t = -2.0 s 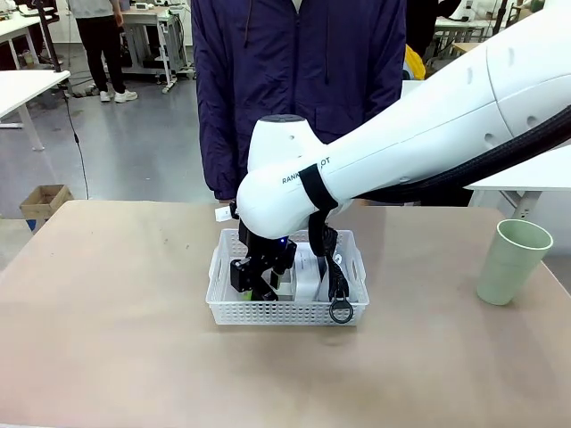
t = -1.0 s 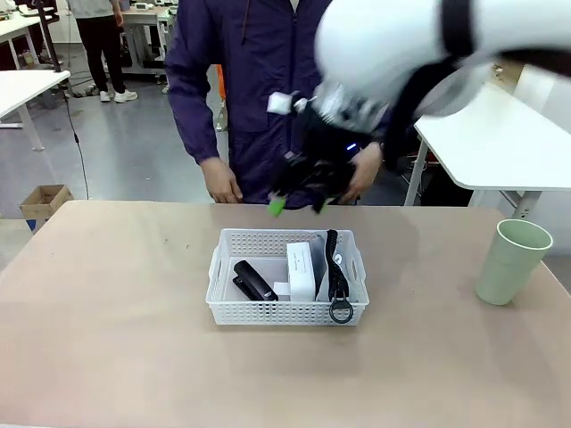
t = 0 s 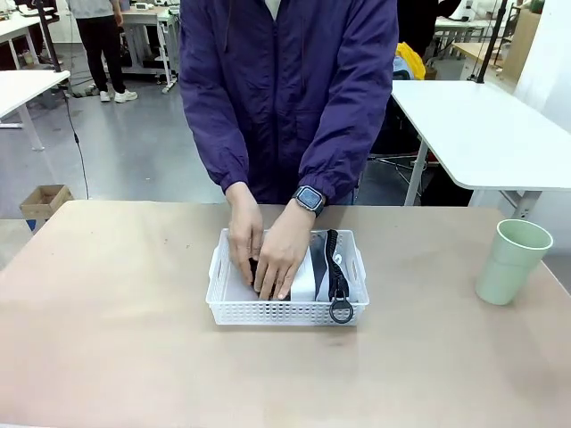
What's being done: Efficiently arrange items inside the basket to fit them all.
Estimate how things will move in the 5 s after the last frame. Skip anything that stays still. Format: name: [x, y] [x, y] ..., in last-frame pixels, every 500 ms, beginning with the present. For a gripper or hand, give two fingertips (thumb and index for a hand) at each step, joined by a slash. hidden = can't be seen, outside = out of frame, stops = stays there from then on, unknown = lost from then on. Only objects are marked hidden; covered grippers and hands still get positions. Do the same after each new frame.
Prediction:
black stapler: [269, 280] [282, 277] stops
hand on the left: [256, 259]/[251, 284] [266, 259]/[266, 282] outside outside outside outside outside [219, 220]/[213, 232] [231, 220]/[225, 232] [242, 219]/[236, 231] [243, 219]/[236, 230]
hand on the right: [260, 262]/[256, 291] [263, 271]/[268, 298] [297, 242]/[302, 262] [331, 212]/[336, 226] [335, 213]/[339, 226] [332, 216]/[336, 229] [335, 214]/[339, 227] [341, 214]/[346, 227] [350, 215]/[355, 228] stops
robot's right gripper: outside outside outside outside outside outside outside outside outside outside [534, 276]/[529, 304]

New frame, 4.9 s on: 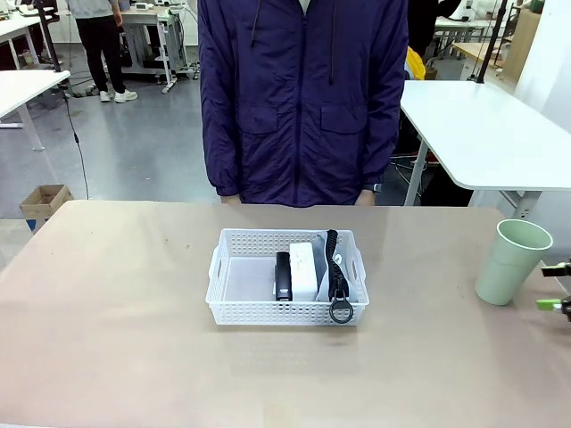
light green cup: [512, 261] [512, 261] [512, 261] [511, 260] [512, 261] [512, 262] [512, 263] [509, 239] [491, 215] [492, 214] [407, 178]
robot's right gripper: [542, 274]/[538, 303] [519, 280]/[516, 307] [507, 279]/[508, 305] [492, 265]/[497, 289] [496, 256]/[504, 278] [490, 262]/[492, 266] [493, 259]/[501, 275] [496, 234]/[514, 242] [467, 227]/[472, 217] [476, 223]/[482, 217] [403, 194]/[398, 181]

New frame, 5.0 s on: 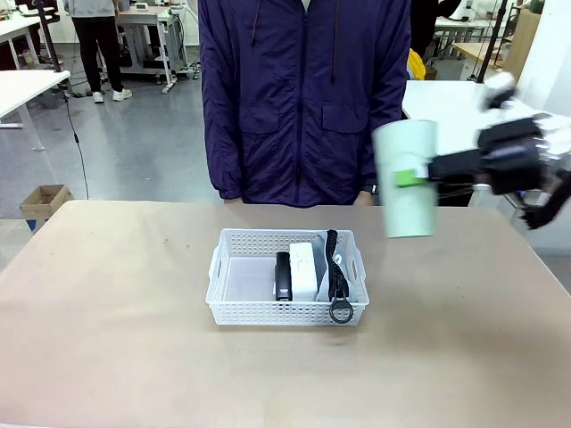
light green cup: [407, 178] [350, 208] [294, 238] [269, 254] [264, 260] [258, 268] [253, 272] [249, 274] stops
robot's right gripper: [403, 194]/[398, 181] [288, 223]/[256, 203] [287, 254]/[250, 239] [285, 256]/[248, 240] [278, 268]/[243, 250] [273, 276]/[238, 262] [266, 282]/[231, 270] [264, 286]/[229, 275] [266, 285]/[226, 272] [265, 280]/[224, 266] [299, 237]/[258, 208]

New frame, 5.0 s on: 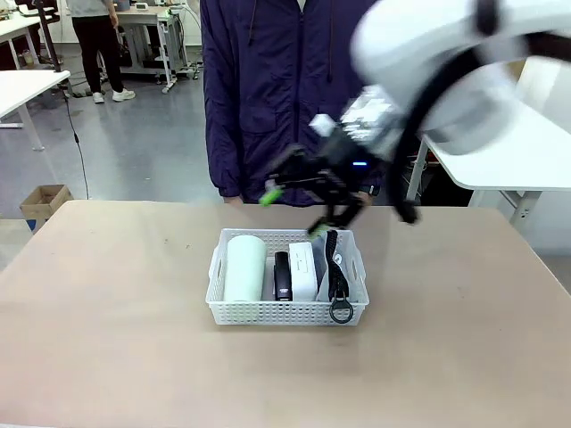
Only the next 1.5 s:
robot's right gripper: [299, 237]/[258, 208] [482, 248]/[491, 184] [554, 280]/outside [557, 270]/outside

